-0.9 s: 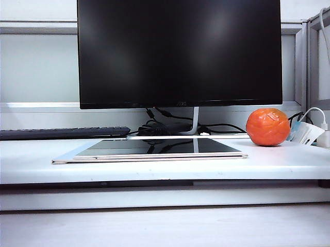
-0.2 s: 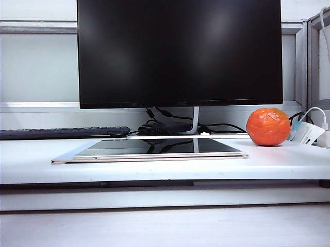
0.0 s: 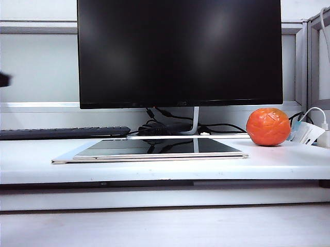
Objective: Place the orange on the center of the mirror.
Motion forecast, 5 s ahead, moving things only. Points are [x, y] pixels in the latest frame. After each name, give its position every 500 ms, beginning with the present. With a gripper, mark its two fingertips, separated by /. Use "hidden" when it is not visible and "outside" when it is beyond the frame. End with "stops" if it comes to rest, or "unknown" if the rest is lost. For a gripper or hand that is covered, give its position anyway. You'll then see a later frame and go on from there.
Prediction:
orange: [268, 127] [268, 127] [262, 119] [241, 104] [166, 101] [151, 124] [154, 124] [159, 124] [157, 124] [160, 124] [161, 124]
robot's left gripper: [3, 78]/[3, 78] [13, 73]/[13, 73] [7, 77]/[7, 77] [2, 78]/[2, 78] outside outside outside outside outside outside outside
robot's right gripper: outside [267, 64]/[303, 67] [244, 124]/[277, 123] [222, 103]/[246, 110] [142, 104]/[167, 112] [133, 123]/[158, 129] [137, 123]/[162, 129] [139, 122]/[171, 128] [147, 65]/[181, 77] outside outside

